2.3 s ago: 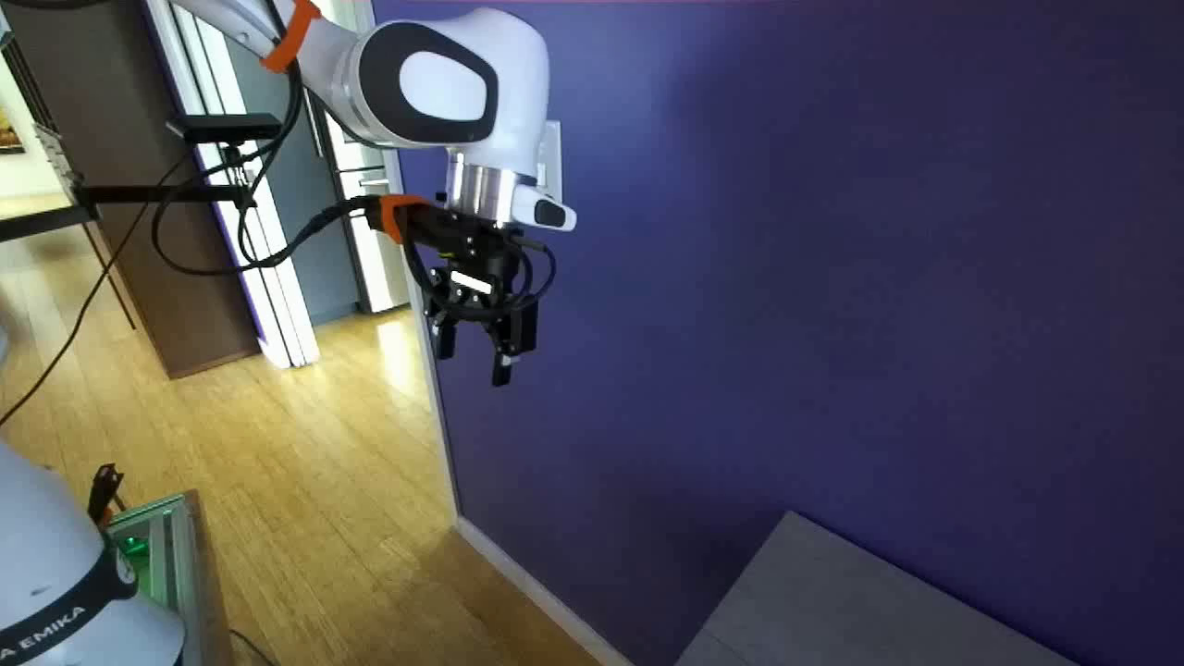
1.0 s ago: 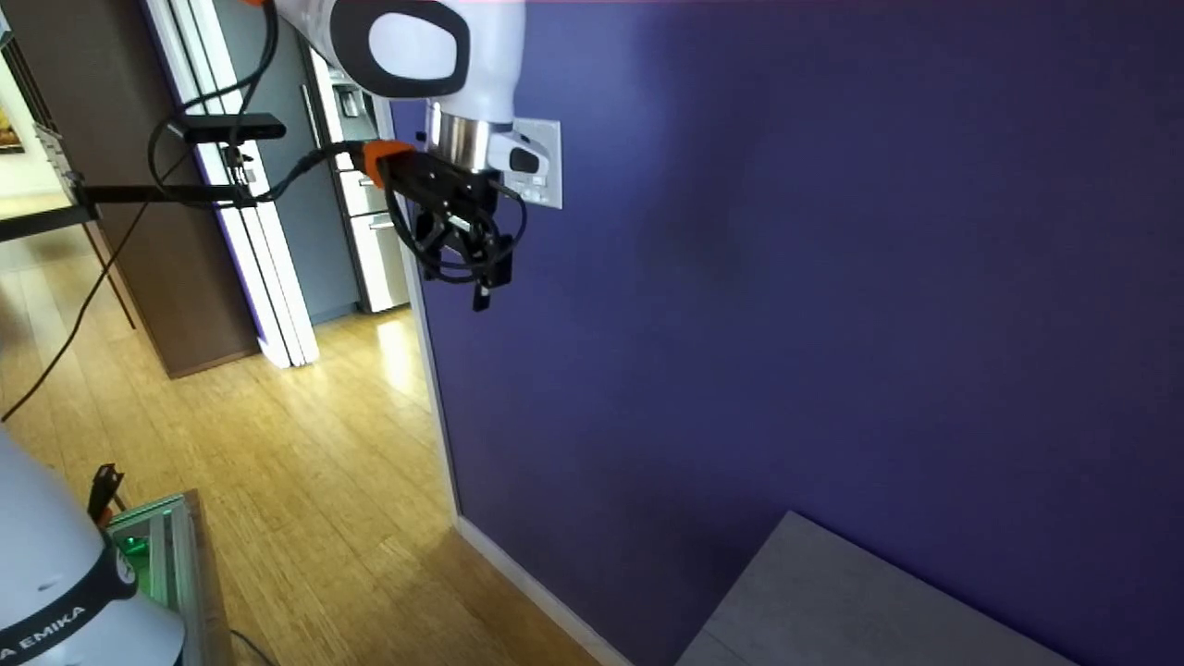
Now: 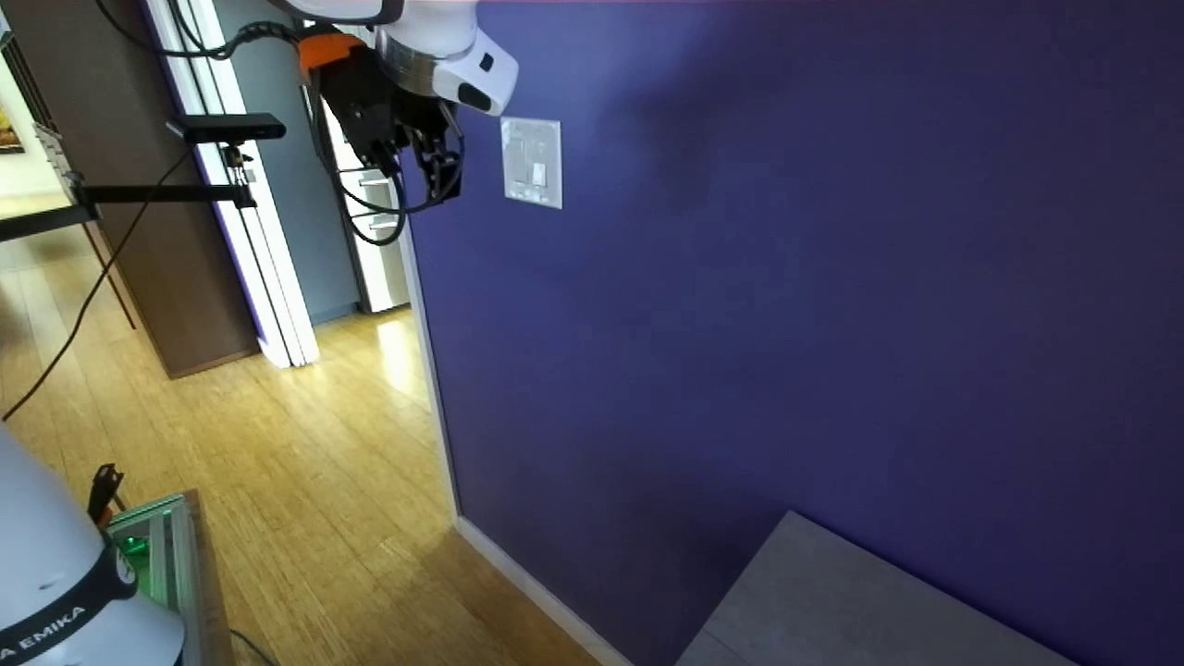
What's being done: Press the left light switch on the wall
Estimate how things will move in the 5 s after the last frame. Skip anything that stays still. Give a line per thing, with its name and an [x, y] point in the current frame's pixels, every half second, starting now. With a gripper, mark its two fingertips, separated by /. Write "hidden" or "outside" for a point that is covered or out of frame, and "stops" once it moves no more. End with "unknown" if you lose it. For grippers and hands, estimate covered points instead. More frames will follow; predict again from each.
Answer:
gripper: [434, 205]/[404, 152] [436, 201]/[407, 148] [459, 179]/[443, 125] [491, 143]/[487, 118] [503, 143]/[503, 139] [513, 152]/[513, 148] stops

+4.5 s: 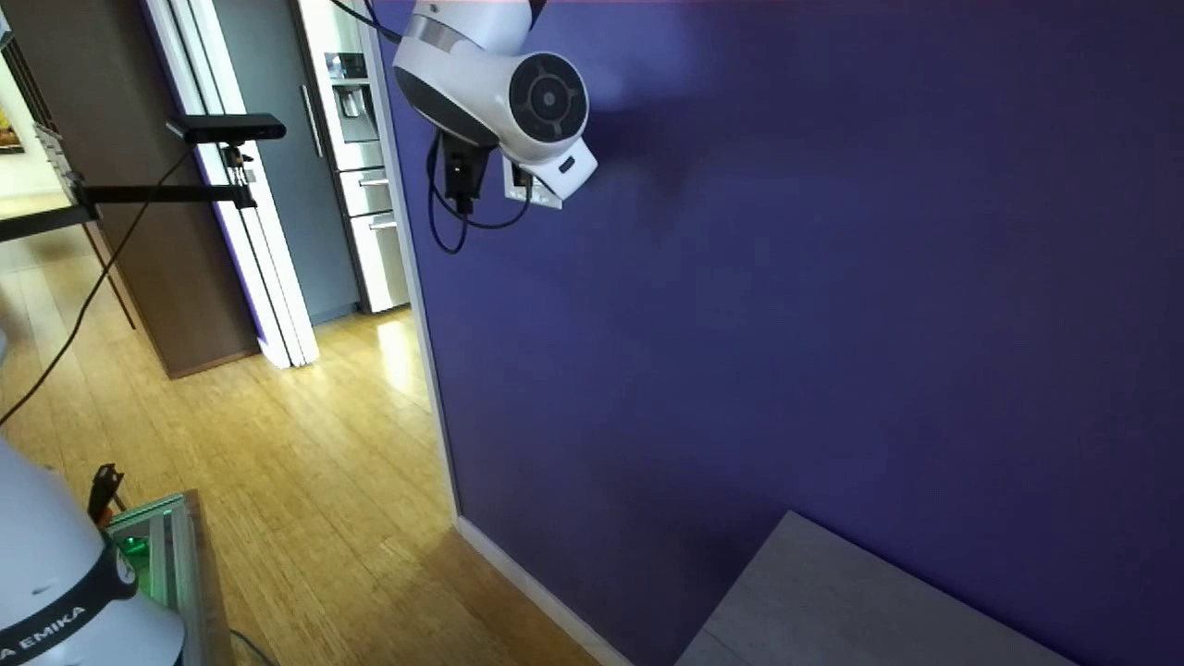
gripper: [516, 152]/[516, 149] [515, 152]/[515, 149] [512, 150]/[512, 147] [507, 151]/[507, 147] [504, 153]/[504, 150] [511, 151]/[511, 147] [514, 152]/[514, 149] [513, 155]/[513, 152] [501, 162]/[501, 159] [460, 149]/[458, 142] [397, 106]/[396, 100]

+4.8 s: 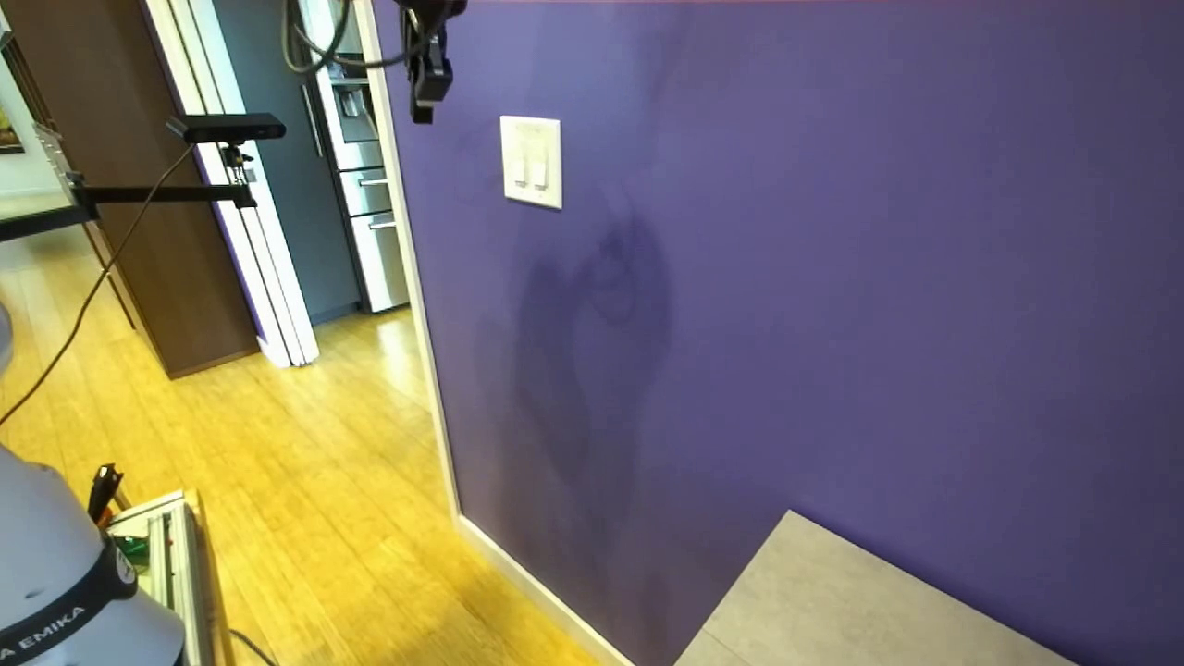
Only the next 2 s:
gripper: [425, 125]/[423, 120] [355, 72]/[355, 71] [319, 40]/[321, 41] [390, 48]/[385, 52] [442, 106]/[411, 101]

